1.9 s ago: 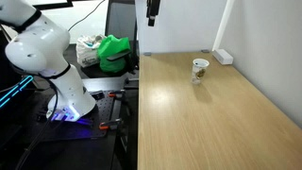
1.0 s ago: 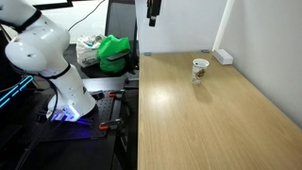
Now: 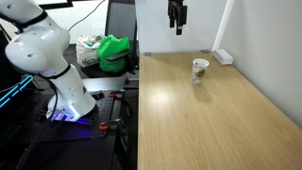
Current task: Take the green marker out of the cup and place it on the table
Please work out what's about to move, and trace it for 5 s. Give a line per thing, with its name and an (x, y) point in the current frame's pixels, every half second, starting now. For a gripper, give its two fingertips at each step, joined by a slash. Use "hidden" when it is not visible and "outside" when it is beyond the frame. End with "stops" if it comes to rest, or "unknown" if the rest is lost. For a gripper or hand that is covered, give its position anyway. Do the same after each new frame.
gripper: (180, 34)/(173, 28) (186, 39)/(179, 32) (192, 42)/(184, 35) (195, 47)/(187, 40) (196, 52)/(188, 45) (197, 55)/(190, 47) (197, 56)/(190, 48) (199, 59)/(192, 51) (201, 60)/(194, 53) (204, 60)/(198, 53) (204, 62)/(198, 56)

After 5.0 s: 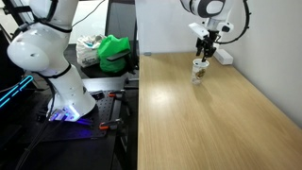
gripper: (204, 62)/(198, 56) (203, 63)/(198, 58) (202, 63)/(198, 59) (200, 64)/(197, 60) (200, 65)/(197, 61) (200, 66)/(197, 62) stops

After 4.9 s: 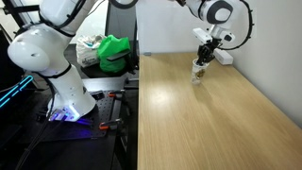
green marker: (197, 73) (197, 73) (198, 73) (198, 72) (199, 70) (201, 65) (204, 57) (207, 48) (209, 47) (209, 57) (208, 69)
gripper: (200, 67)/(198, 64) (200, 67)/(197, 64) (199, 67)/(198, 65) (200, 66)/(199, 64) (203, 63)/(201, 61) (205, 57)/(204, 55) (205, 46)/(203, 45) (209, 35)/(207, 33) (214, 32)/(213, 31) (215, 43)/(214, 41) (207, 57)/(207, 56)

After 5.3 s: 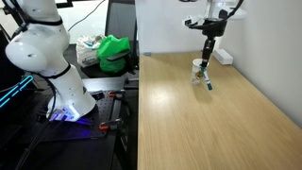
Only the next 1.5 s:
green marker: (207, 78) (206, 91) (188, 110) (189, 109)
gripper: (205, 66)/(205, 64) (204, 77)/(206, 76) (202, 81)/(208, 78) (202, 81)/(210, 76)

